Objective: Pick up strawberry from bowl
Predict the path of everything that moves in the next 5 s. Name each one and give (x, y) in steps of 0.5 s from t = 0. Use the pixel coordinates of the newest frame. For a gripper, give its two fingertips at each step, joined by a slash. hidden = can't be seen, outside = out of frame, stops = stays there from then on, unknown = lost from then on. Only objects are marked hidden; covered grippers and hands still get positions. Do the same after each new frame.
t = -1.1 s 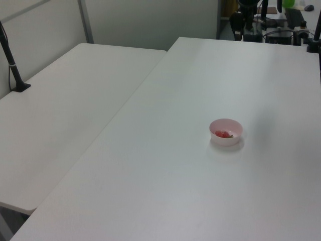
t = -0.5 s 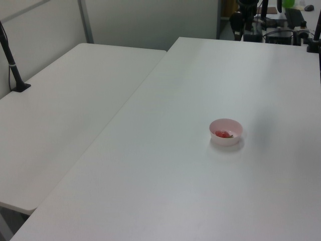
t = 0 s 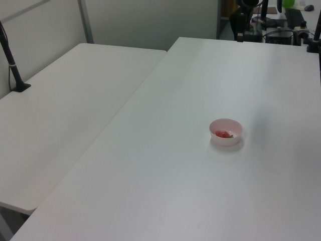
red strawberry: (223, 135) (223, 135) (223, 135) (223, 135) (223, 134) (222, 133) (222, 126) (220, 112) (217, 101) (214, 100) (214, 103)
gripper: (245, 32)/(240, 42) (246, 49)/(242, 60) (239, 93)/(234, 107) (232, 117)/(221, 131) (232, 123)/(220, 137) (228, 128)/(216, 140) (224, 130)/(219, 136) (223, 112)/(217, 119) (219, 89)/(215, 95) (214, 95)/(212, 102) (213, 87)/(208, 99)

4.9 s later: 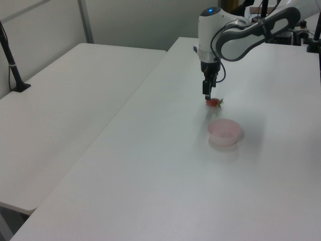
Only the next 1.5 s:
gripper: (213, 88)/(208, 100) (216, 74)/(208, 86) (231, 51)/(222, 62) (243, 33)/(233, 43)

